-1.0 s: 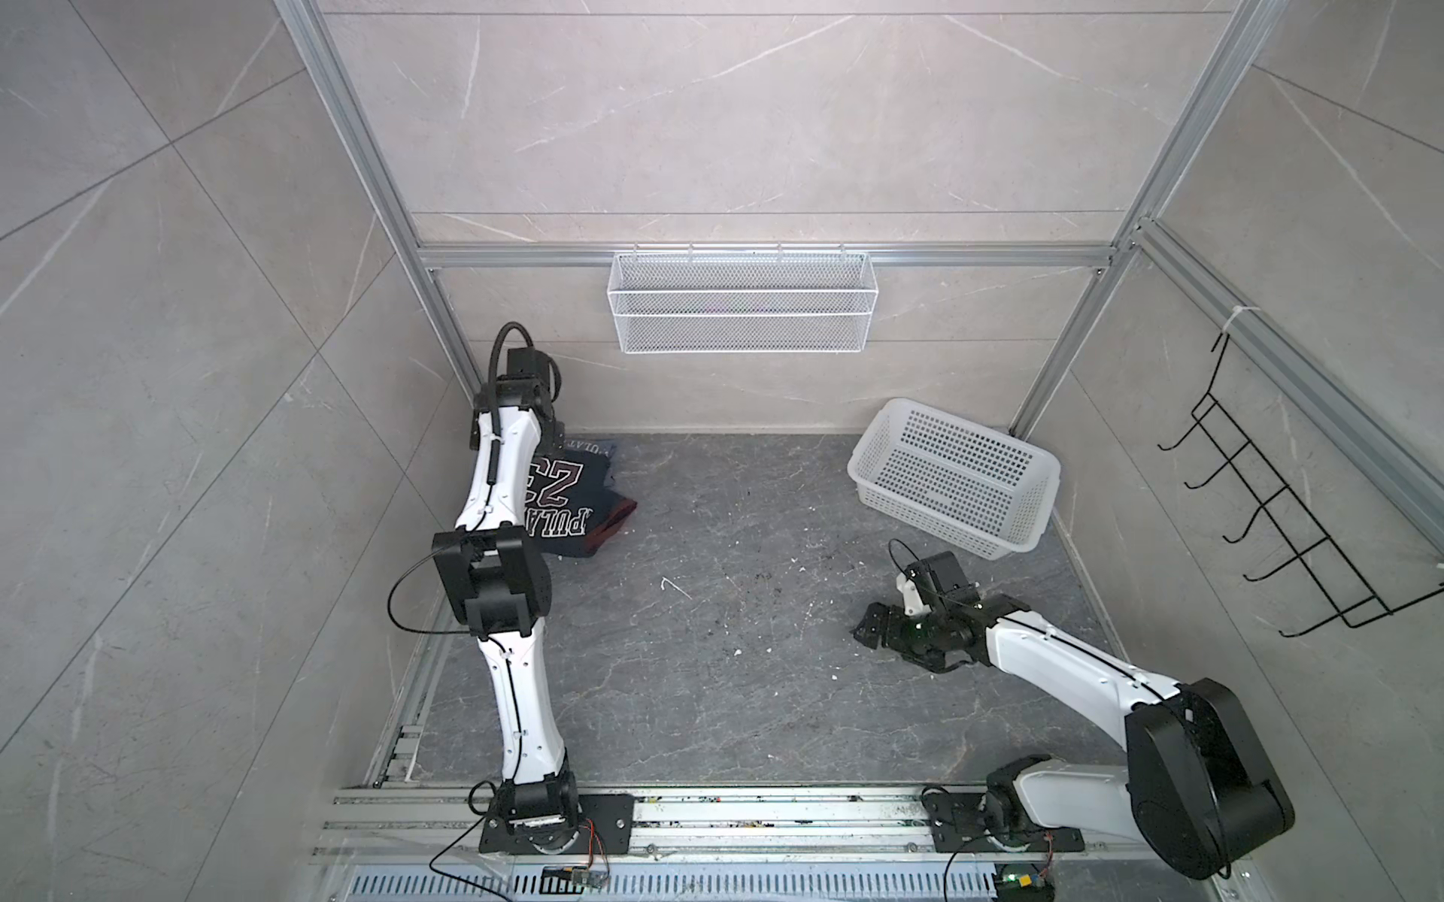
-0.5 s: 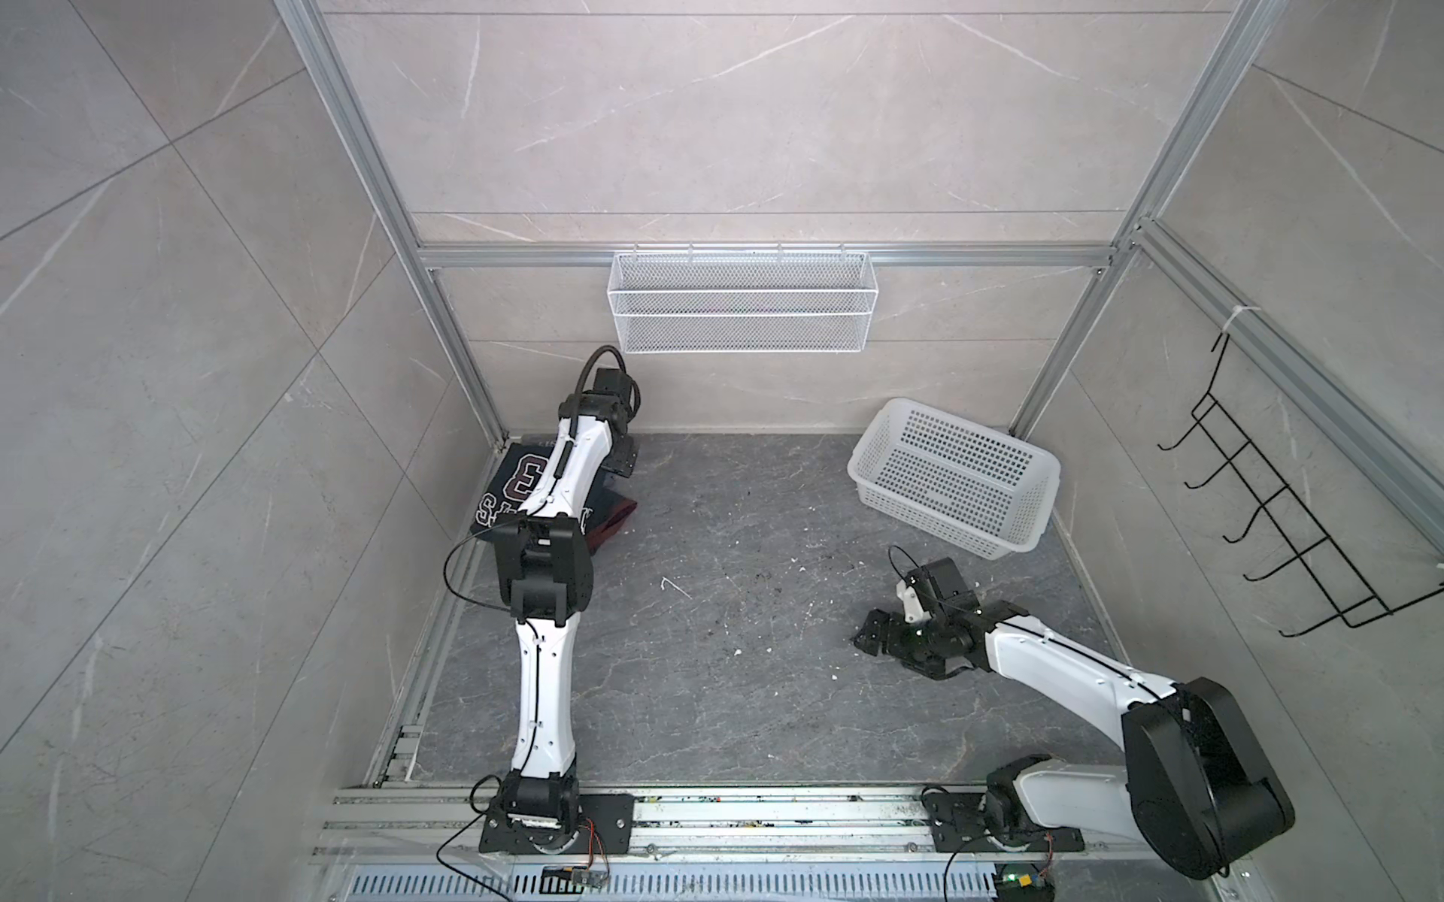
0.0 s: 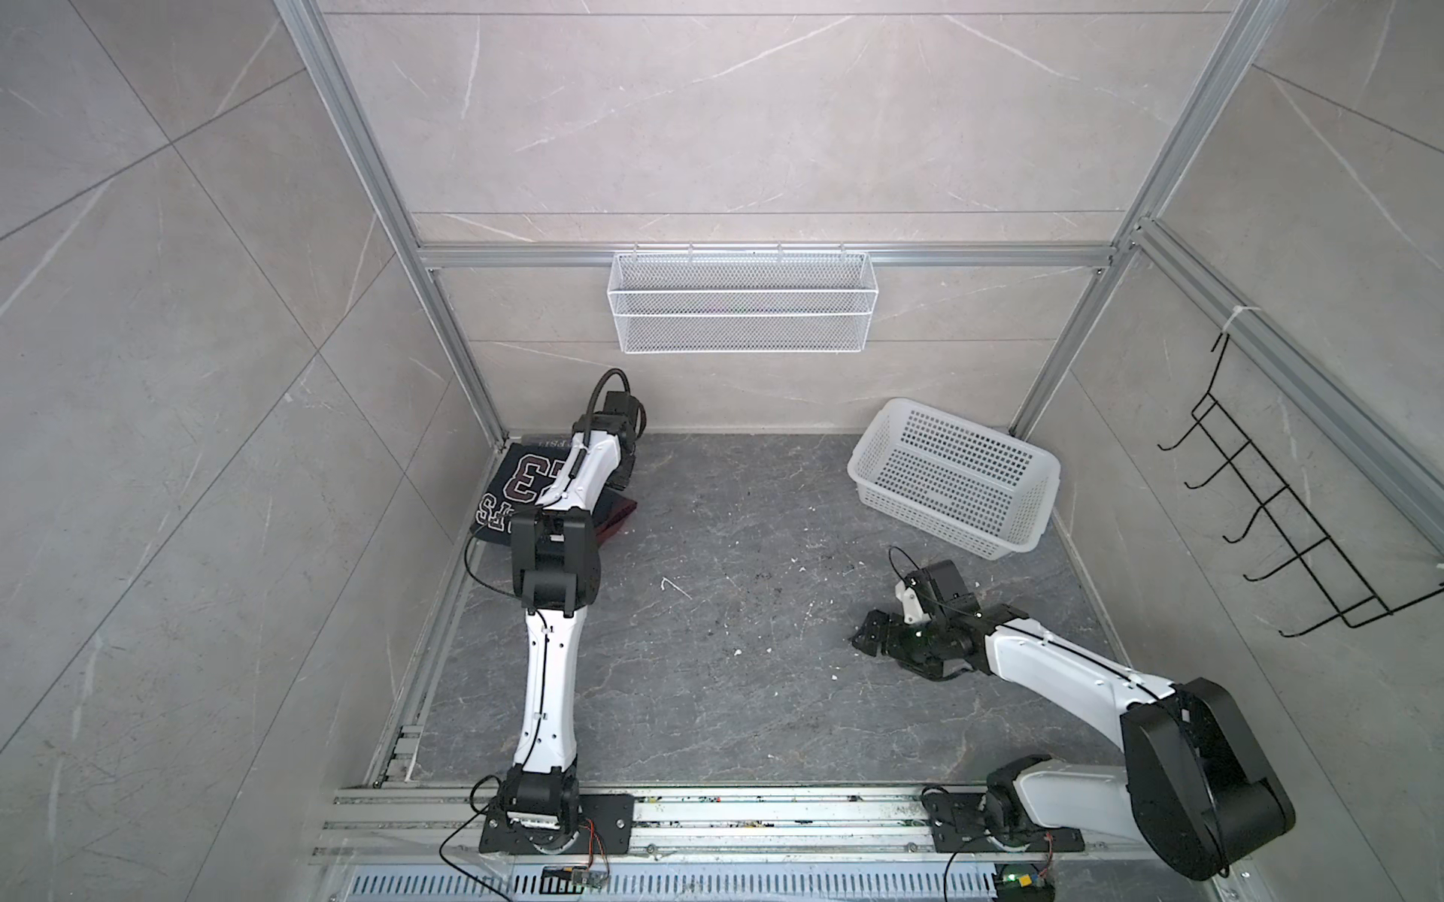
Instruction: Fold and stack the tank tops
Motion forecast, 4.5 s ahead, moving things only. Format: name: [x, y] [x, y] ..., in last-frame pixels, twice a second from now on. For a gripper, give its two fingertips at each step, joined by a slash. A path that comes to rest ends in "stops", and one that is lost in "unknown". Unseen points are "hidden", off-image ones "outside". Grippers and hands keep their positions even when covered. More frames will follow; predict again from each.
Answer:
robot's left gripper: [582, 463]/[609, 471] [592, 463]/[595, 464] [574, 438]/[576, 439] [610, 498]/[639, 507] [603, 507]/[642, 527] [607, 497]/[612, 500] [565, 445]/[569, 446] [577, 441]/[601, 446] [572, 434]/[624, 438] [524, 574]/[581, 560]
robot's right gripper: [853, 643]/[897, 661] [853, 643]/[897, 661] [853, 643]/[897, 661] [851, 642]/[895, 660] [851, 642]/[894, 660] [850, 642]/[893, 660] [850, 642]/[893, 660] [850, 642]/[893, 660] [864, 634]/[912, 650] [915, 561]/[977, 568]

